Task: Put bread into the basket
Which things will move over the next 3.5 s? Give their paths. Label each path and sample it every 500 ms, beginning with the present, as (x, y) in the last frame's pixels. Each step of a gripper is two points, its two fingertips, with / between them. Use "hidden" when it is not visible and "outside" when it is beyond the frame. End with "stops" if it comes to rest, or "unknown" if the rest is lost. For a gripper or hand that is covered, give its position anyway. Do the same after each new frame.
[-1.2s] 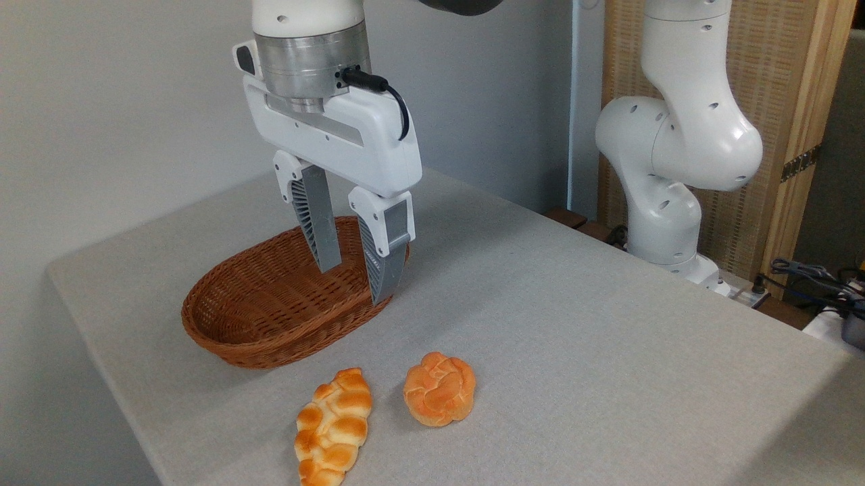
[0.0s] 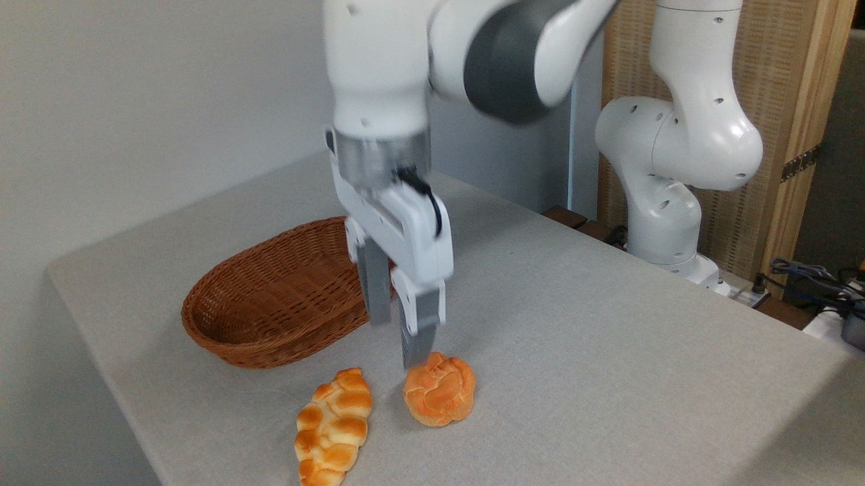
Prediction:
round golden bread roll: (439, 389) (438, 390) (437, 392) (408, 360) (380, 329) (302, 282) (263, 293) (292, 315)
robot gripper: (380, 323)/(415, 367) (415, 361)/(444, 399) (439, 381)/(459, 409) (412, 348)/(432, 372) (384, 315)/(404, 335) (303, 270)/(325, 289) (253, 270)/(280, 296) (242, 255)/(283, 293)

